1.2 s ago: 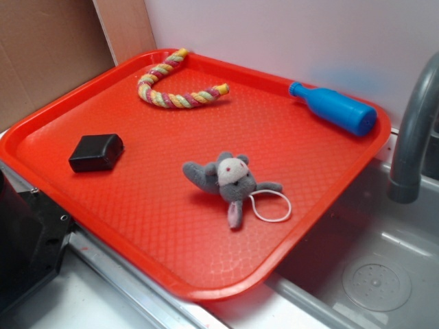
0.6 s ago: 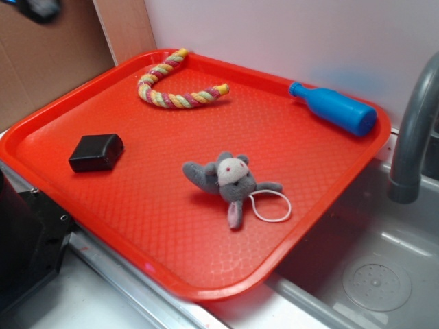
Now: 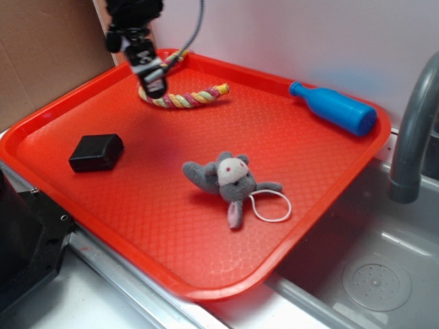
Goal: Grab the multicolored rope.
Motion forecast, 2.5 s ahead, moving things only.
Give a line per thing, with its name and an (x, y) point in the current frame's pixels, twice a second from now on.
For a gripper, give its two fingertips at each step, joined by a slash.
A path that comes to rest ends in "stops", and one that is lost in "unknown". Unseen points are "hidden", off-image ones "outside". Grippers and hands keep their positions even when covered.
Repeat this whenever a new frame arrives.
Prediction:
multicolored twisted rope: (176, 85) (176, 85) (176, 85) (165, 87) (155, 88) (145, 90)
robot's right gripper: (153, 71)/(166, 90) (193, 81)/(205, 105) (189, 90)/(198, 111) (188, 104)/(197, 121) (200, 115)/(207, 126) (181, 97)/(189, 105)

